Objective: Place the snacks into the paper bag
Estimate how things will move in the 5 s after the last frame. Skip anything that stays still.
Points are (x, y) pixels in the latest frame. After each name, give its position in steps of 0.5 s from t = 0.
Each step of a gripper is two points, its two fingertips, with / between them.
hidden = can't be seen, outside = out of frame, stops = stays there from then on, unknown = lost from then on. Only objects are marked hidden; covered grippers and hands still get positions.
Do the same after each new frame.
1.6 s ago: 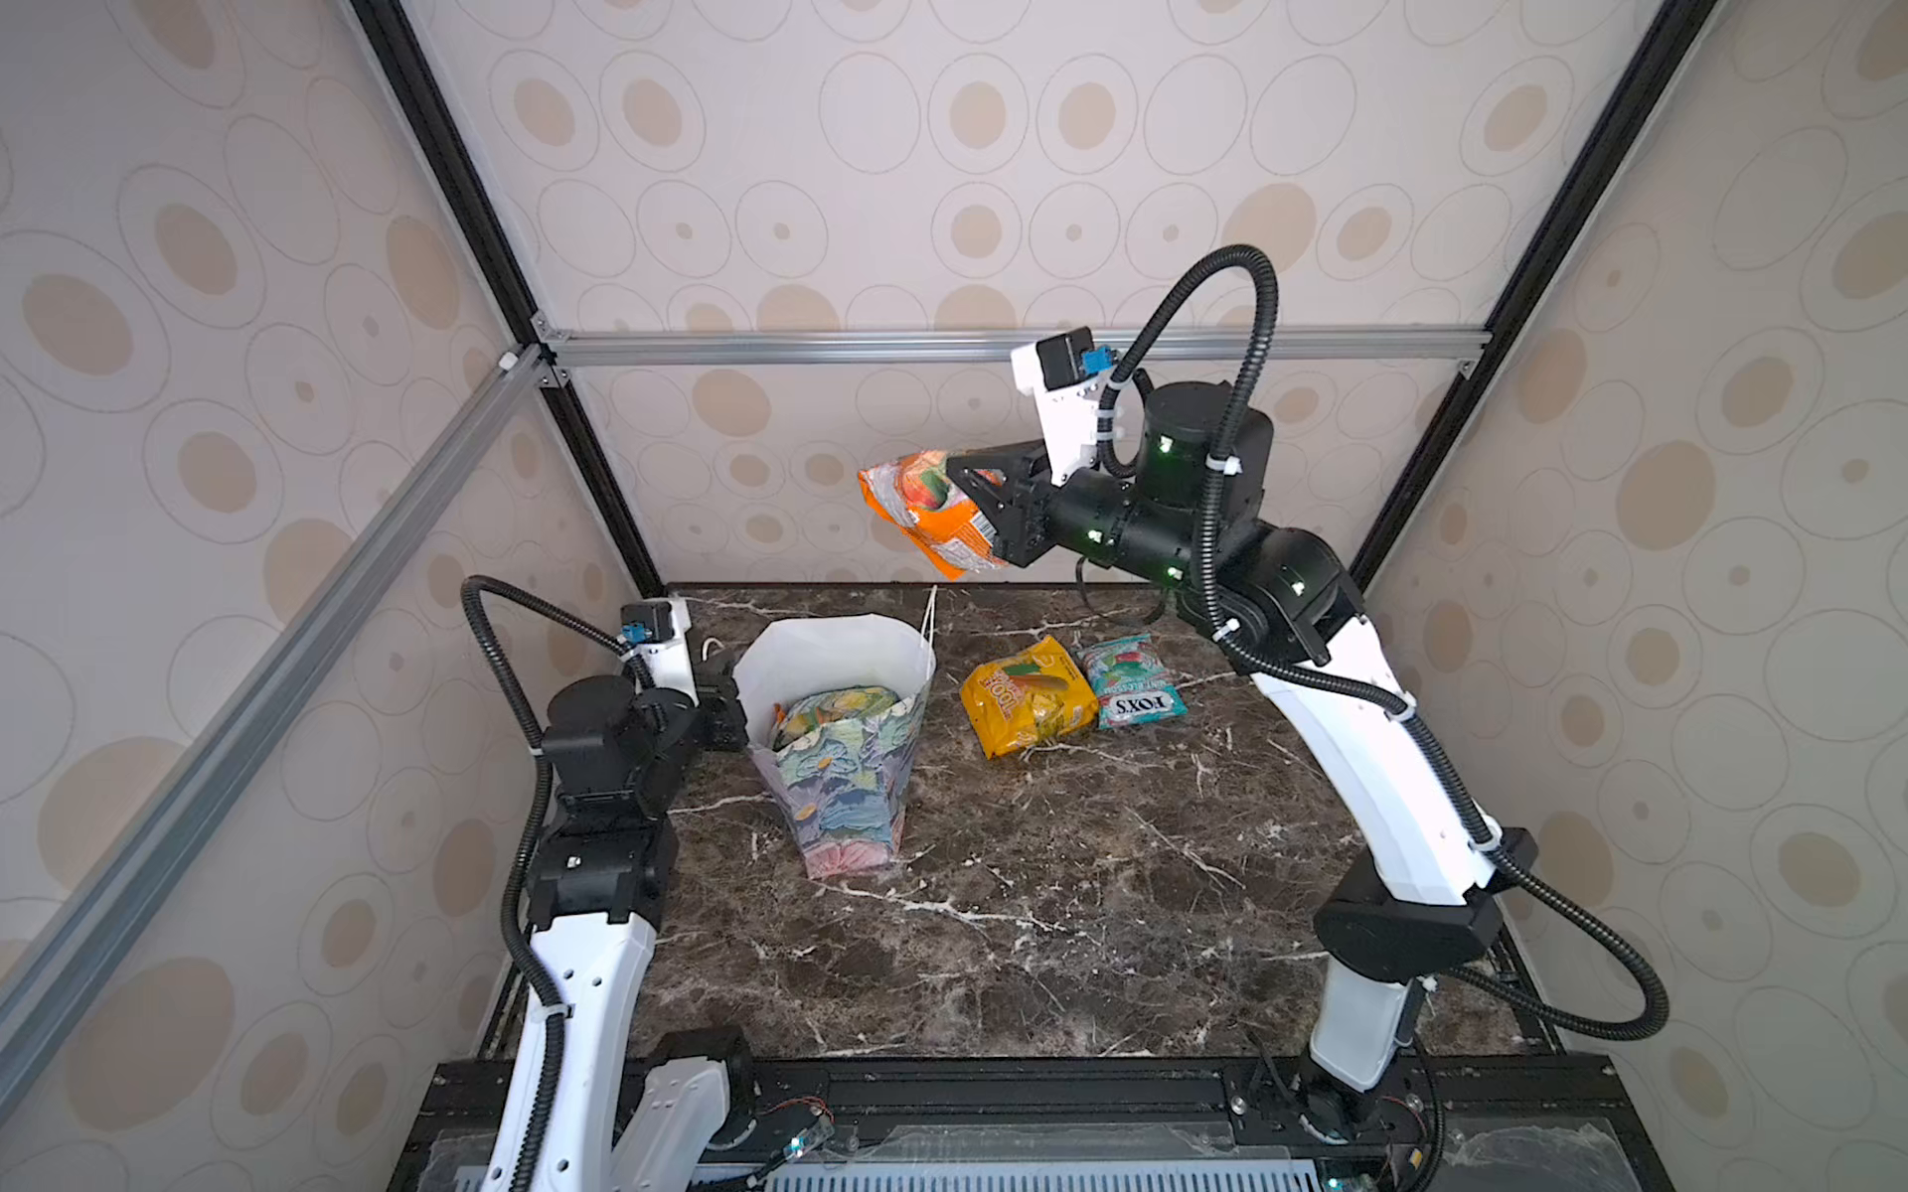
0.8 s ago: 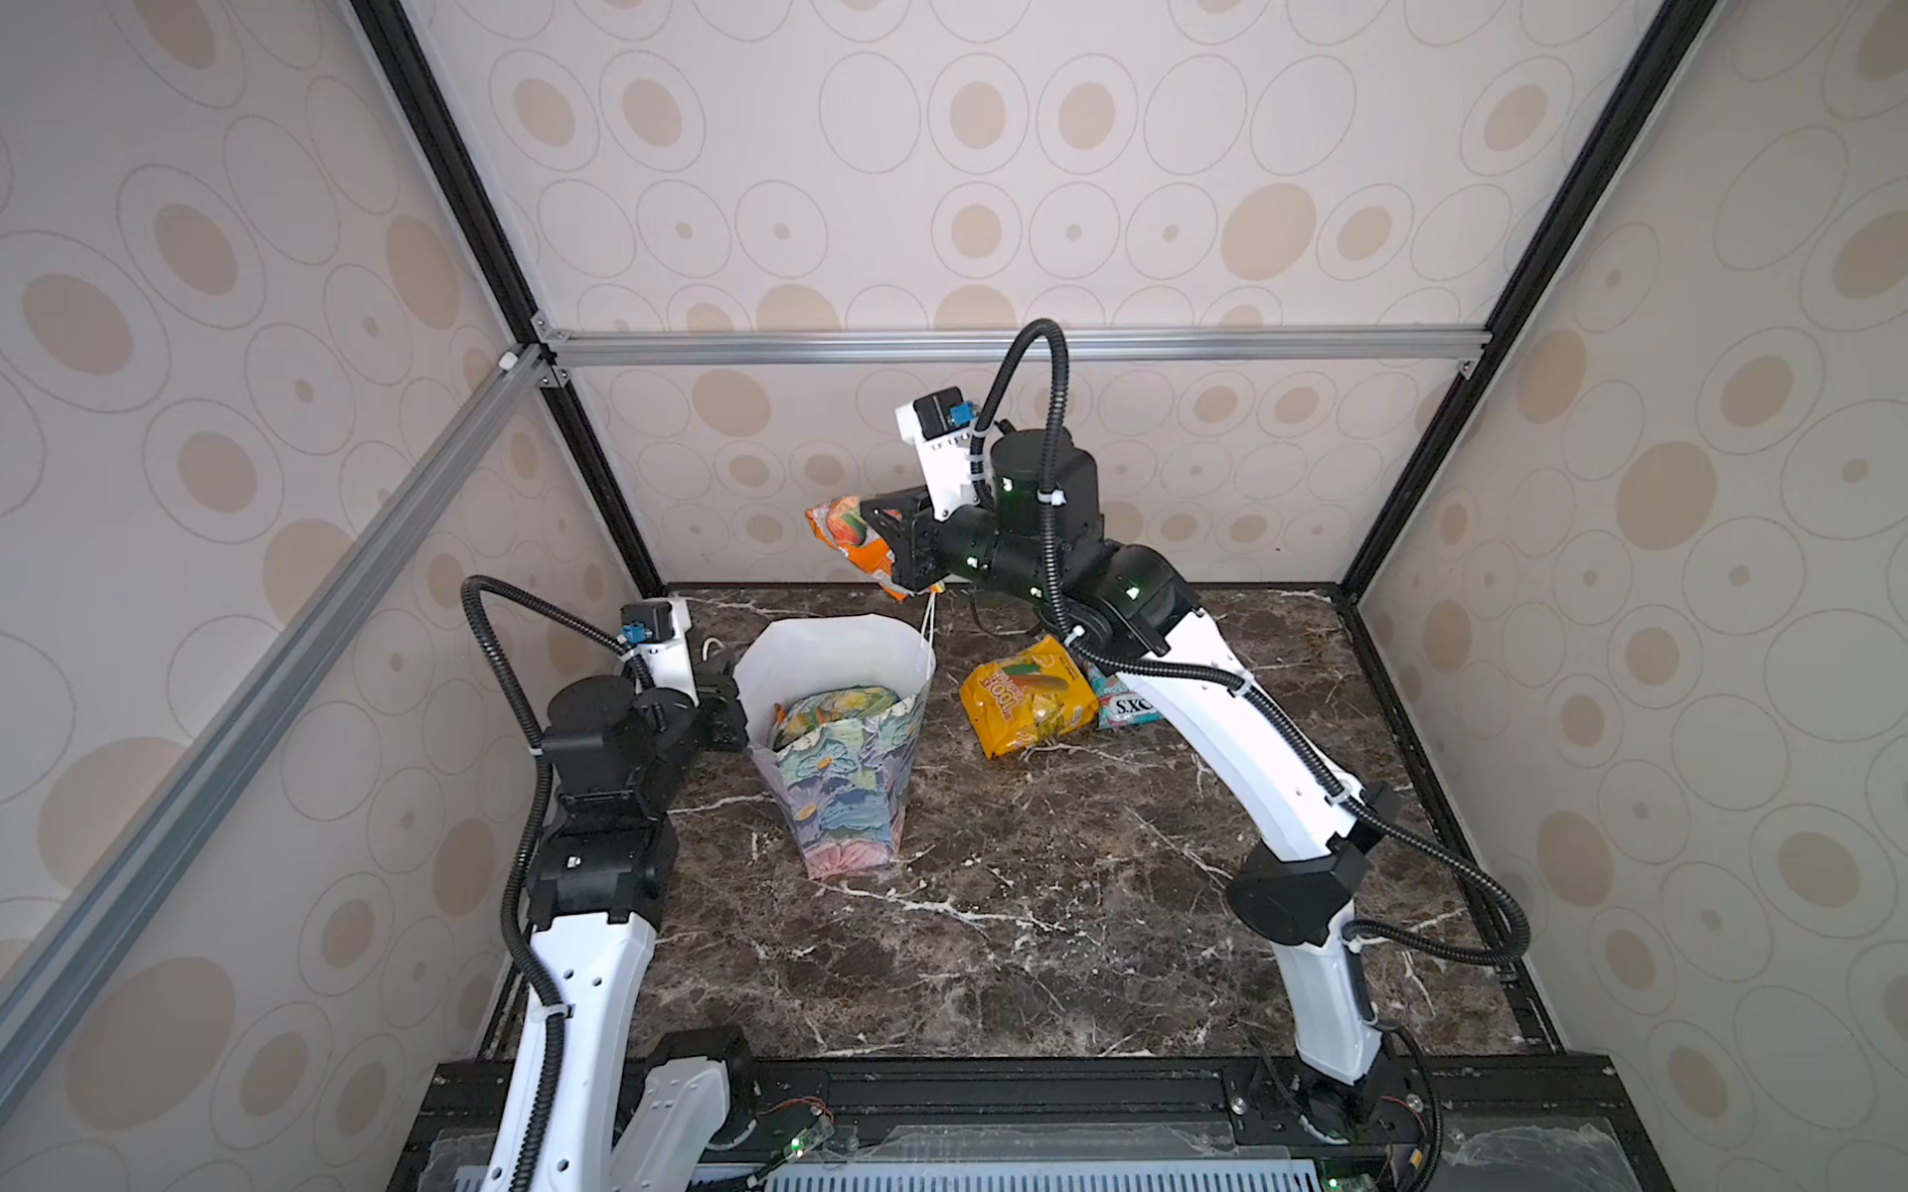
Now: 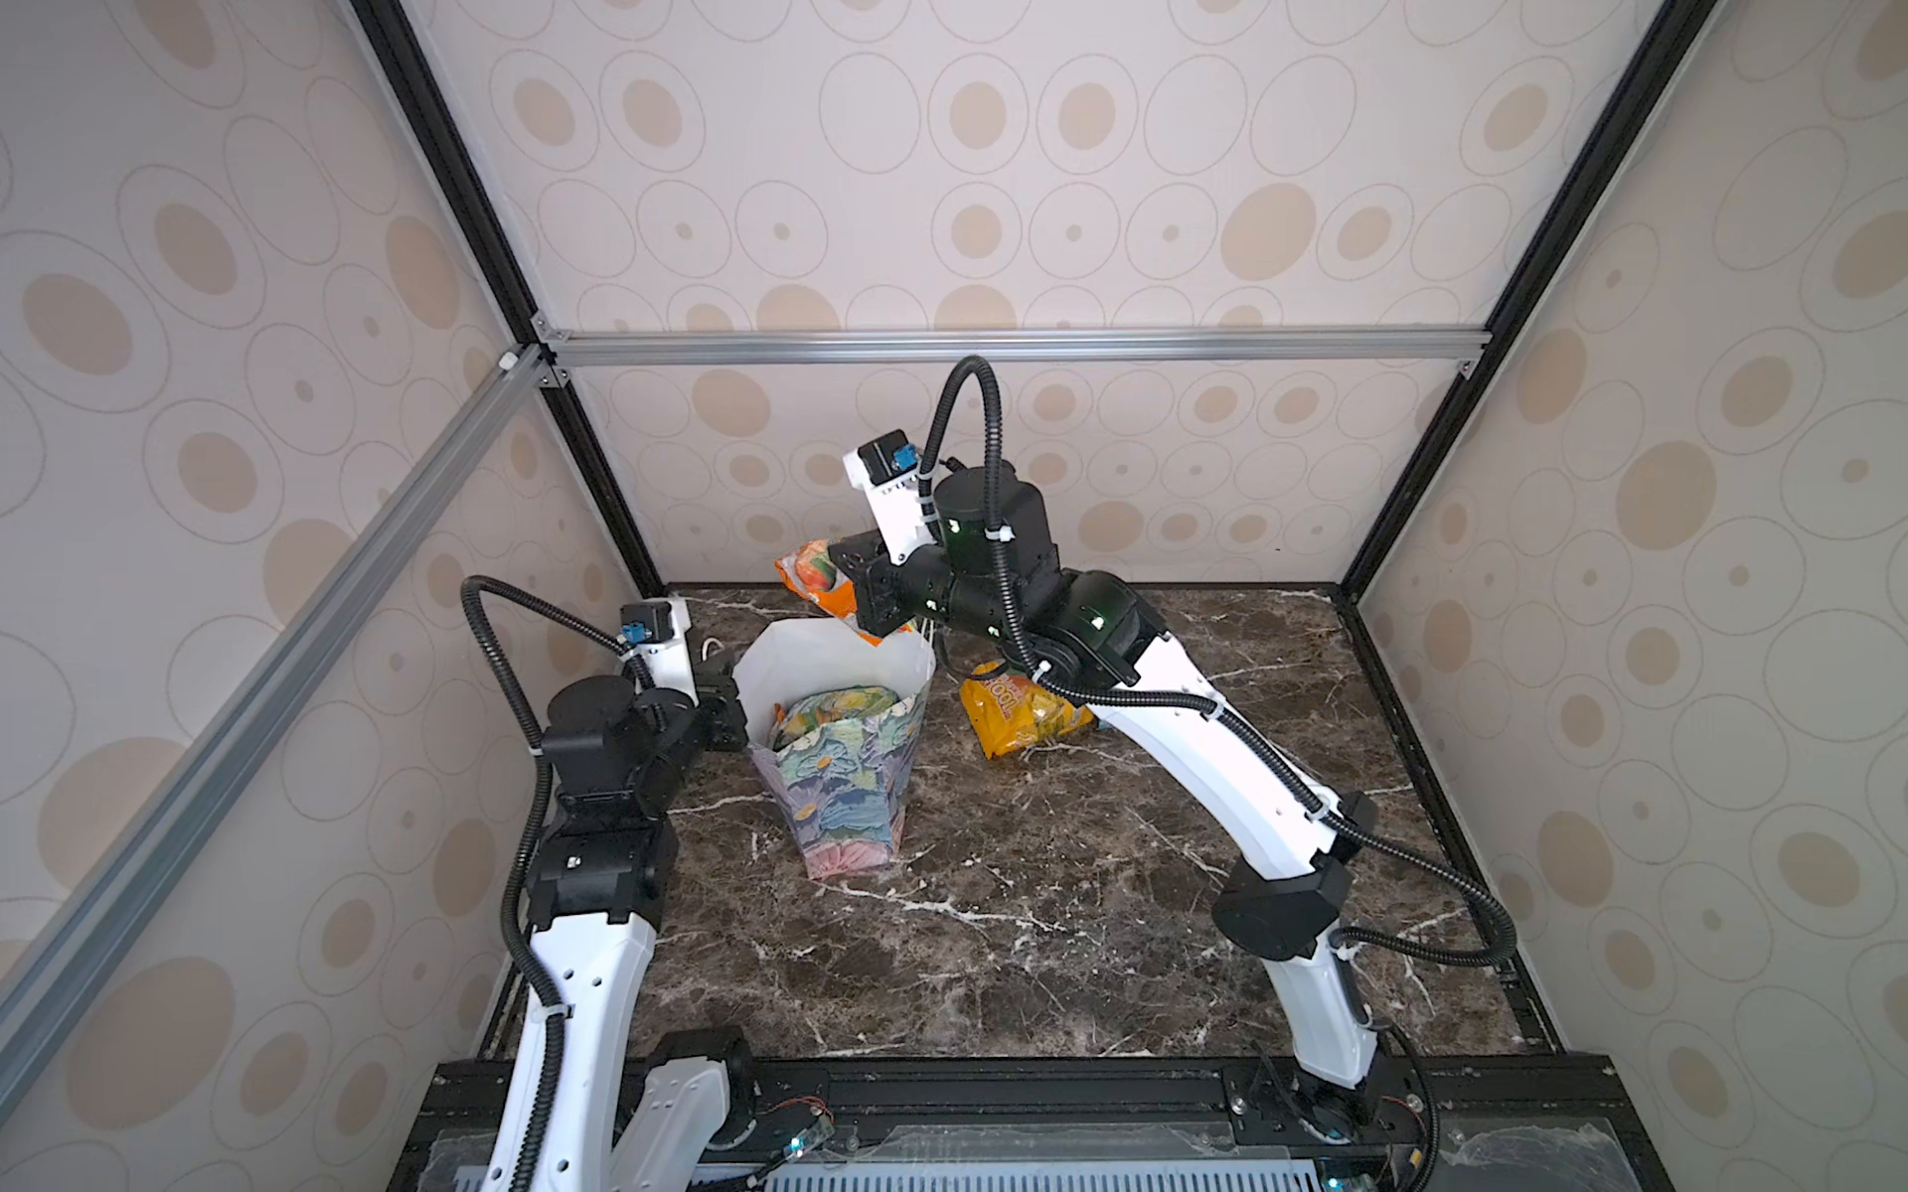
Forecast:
orange snack packet: (835, 587) (835, 610) (835, 633) (823, 697) stops
right gripper: (829, 551)/(835, 563) (827, 578)/(835, 589) (826, 605)/(835, 615) (778, 651)/(808, 644) (814, 633)/(845, 623) (906, 629)/(933, 620) (1100, 629)/(1133, 620) (1115, 668)/(1145, 656) (1106, 680)/(1136, 668) (1087, 683)/(1117, 668) (1082, 689)/(1109, 674)

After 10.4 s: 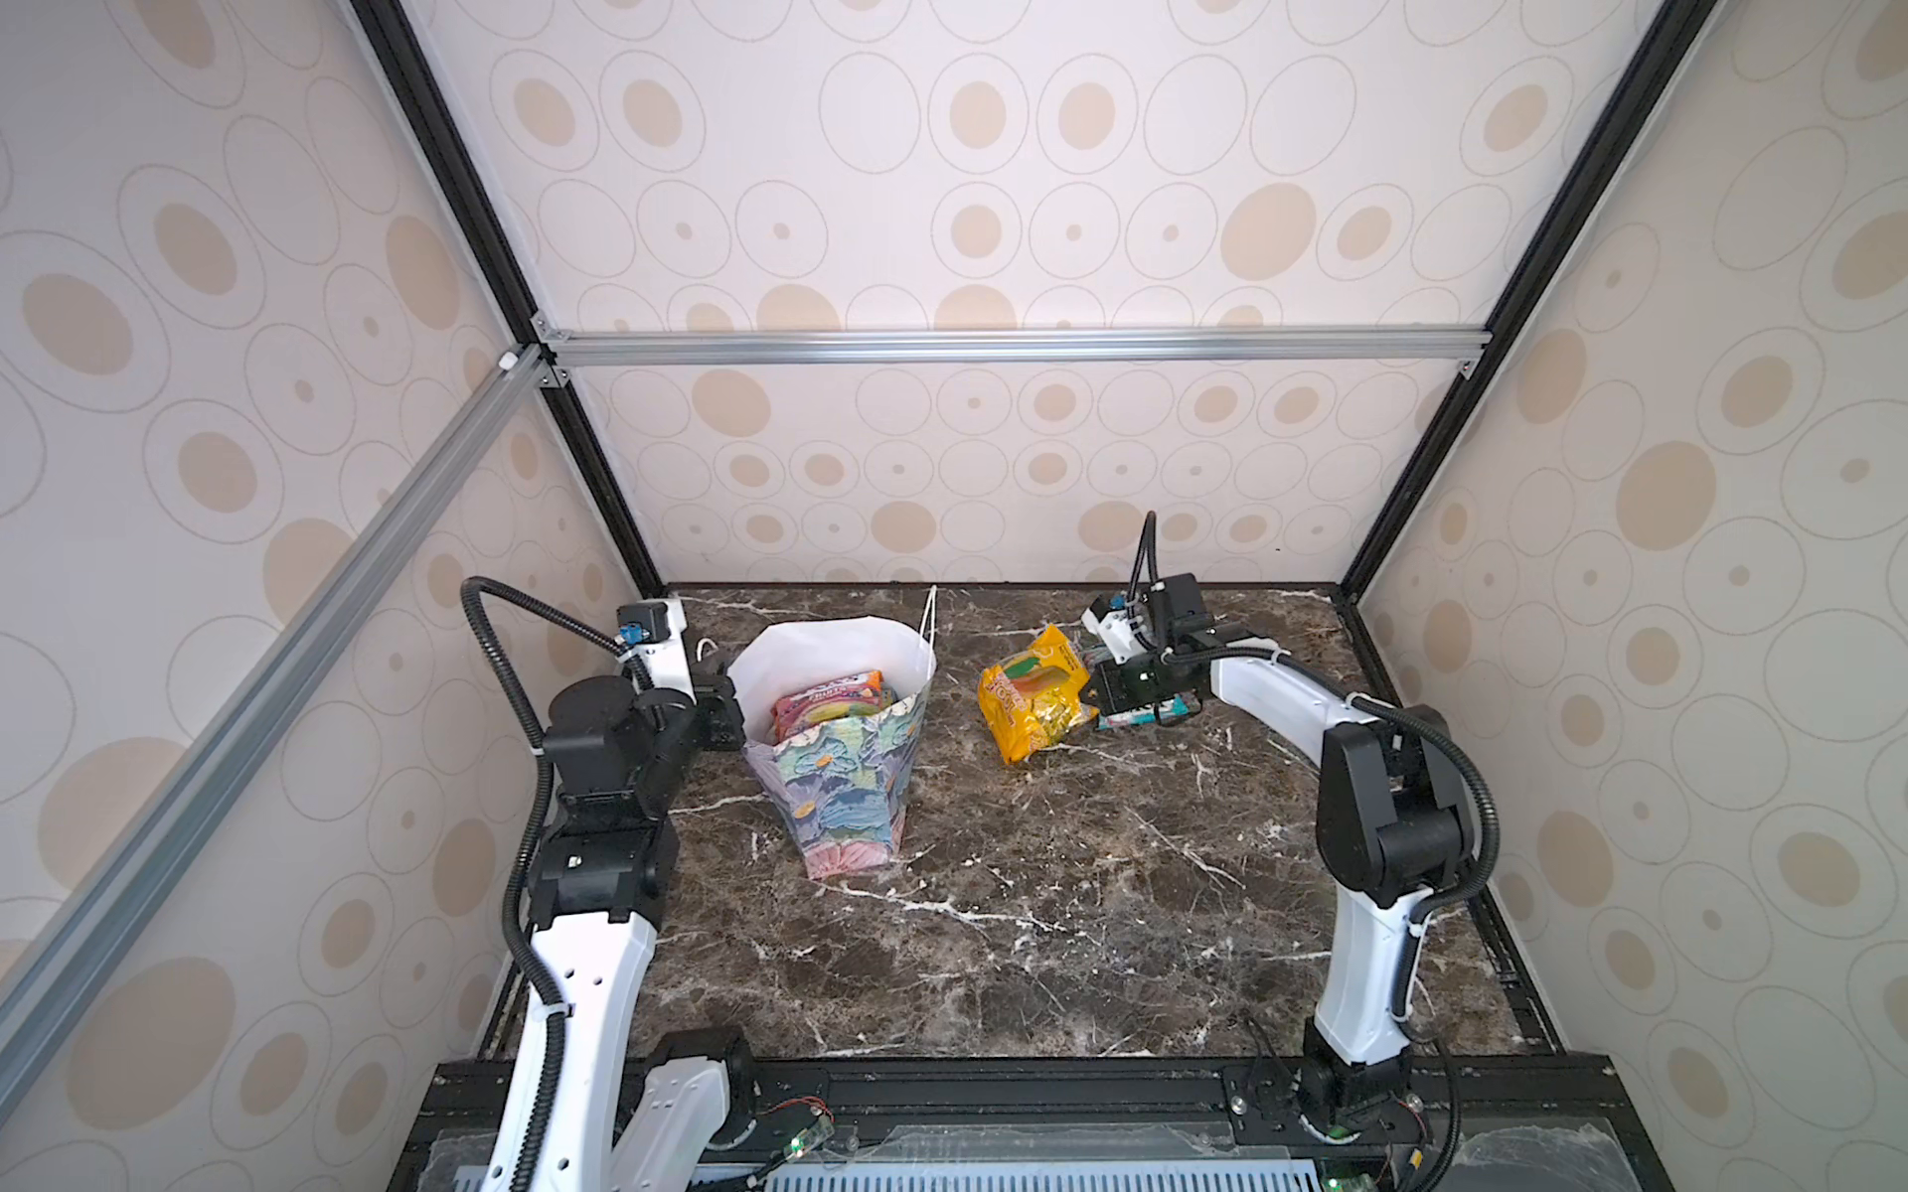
yellow snack packet: (1037, 694) (1068, 686) (1076, 680) (1069, 649) (1062, 616) (1053, 586) (1016, 553) (957, 539) (897, 586) (856, 627) (828, 648)
right gripper: (1082, 694)/(1088, 685) (1085, 680)/(1091, 674) (1088, 671)/(1094, 665) (1083, 640)/(1089, 634) (1074, 607)/(1080, 601) (1070, 569)/(1076, 563) (1034, 533)/(1040, 527) (975, 516)/(981, 510) (909, 558)/(915, 552) (862, 597)/(868, 591) (829, 614)/(835, 608)

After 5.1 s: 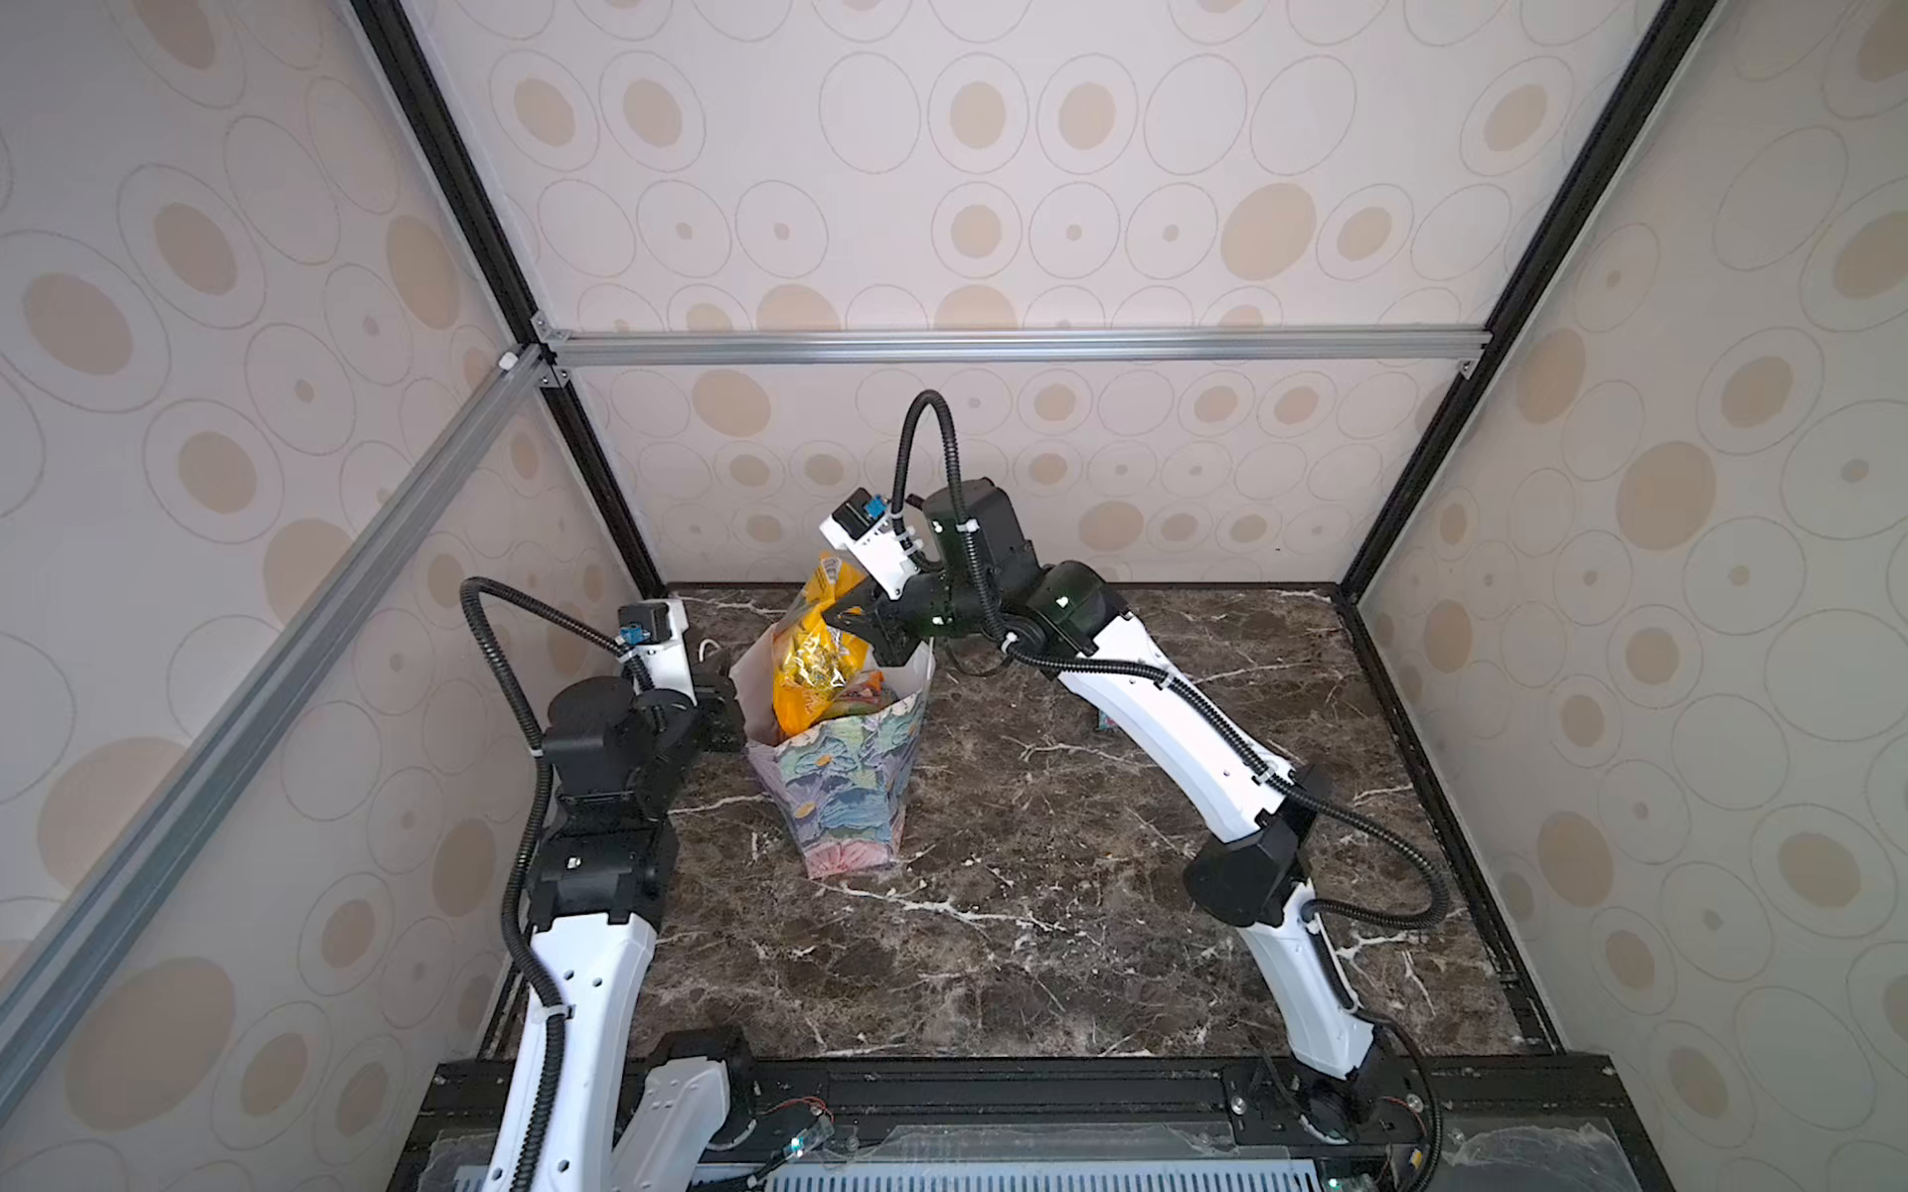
yellow snack packet: (823, 653) (808, 685) (808, 694) (808, 694) (808, 694) (813, 693) (853, 683) (881, 702) stops
colourful patterned paper bag: (838, 739) (838, 739) (835, 745) (835, 745) (835, 745) (840, 744) (877, 739) (896, 753) stops
right gripper: (823, 617)/(829, 611) (823, 670)/(844, 638) (862, 615)/(871, 576) (842, 658)/(864, 637) (924, 632)/(936, 613) (931, 634)/(942, 625) (1000, 626)/(1009, 617) (954, 631)/(972, 617) (907, 648)/(923, 633) (890, 657)/(904, 642) (881, 662)/(893, 647)

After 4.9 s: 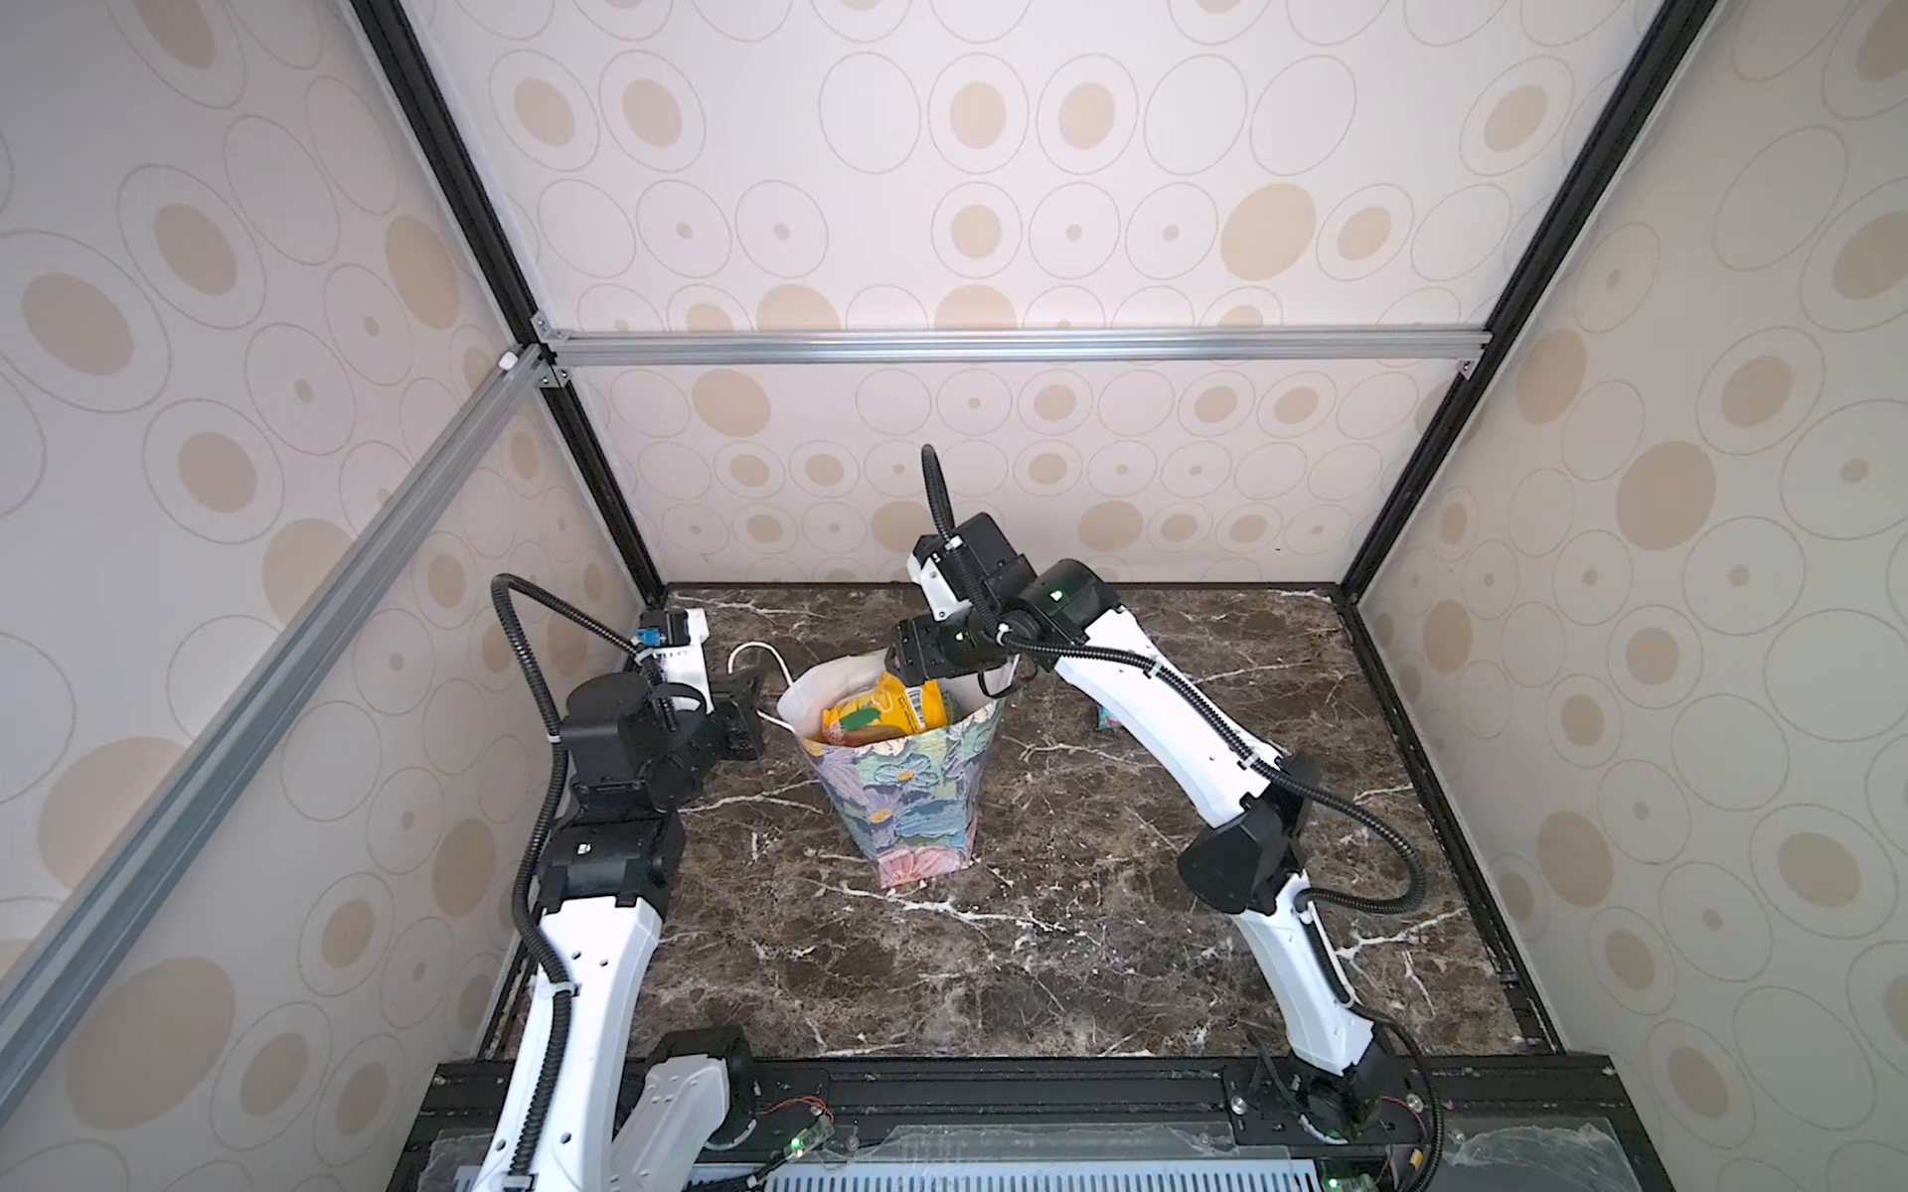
right gripper: (886, 662)/(897, 647) (863, 628)/(875, 613) (868, 646)/(880, 631) (887, 665)/(899, 652) (891, 663)/(903, 651) (1001, 621)/(1016, 605) (1160, 644)/(1175, 623) (1151, 673)/(1157, 644) (1149, 682)/(1155, 652) stops

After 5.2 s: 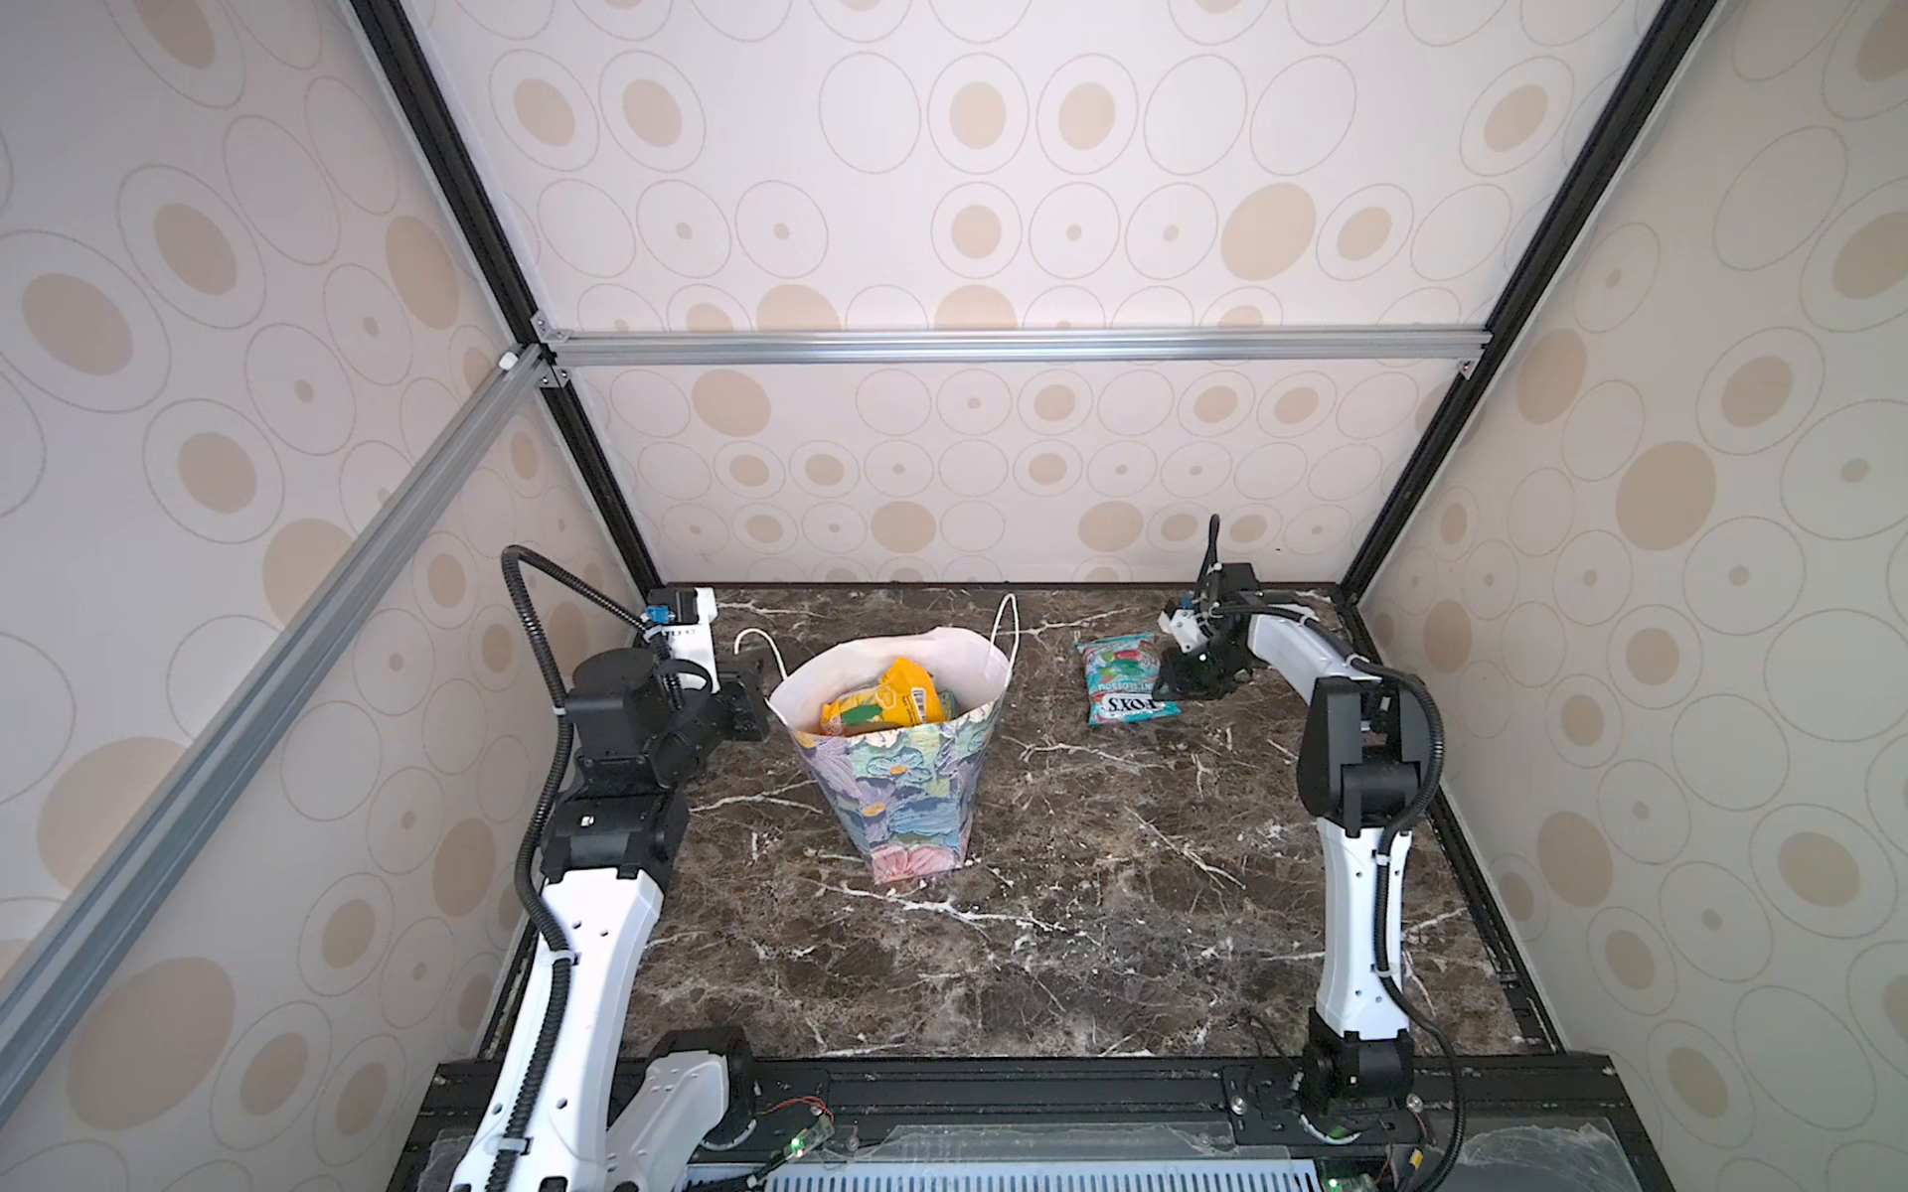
teal Fox's candy packet: (1127, 679) (1123, 678) (1126, 675) (1135, 668) (1128, 642) (1118, 615) (1105, 579) (1067, 546) (1022, 516) (931, 570) (891, 602)
right gripper: (1154, 694)/(1160, 665) (1156, 691)/(1162, 670) (1156, 679)/(1162, 668) (1154, 655)/(1160, 649) (1154, 623)/(1160, 617) (1145, 592)/(1151, 586) (1136, 553)/(1142, 547) (1101, 517)/(1107, 510) (1058, 483)/(1064, 474) (957, 534)/(963, 526) (915, 566)/(921, 557)

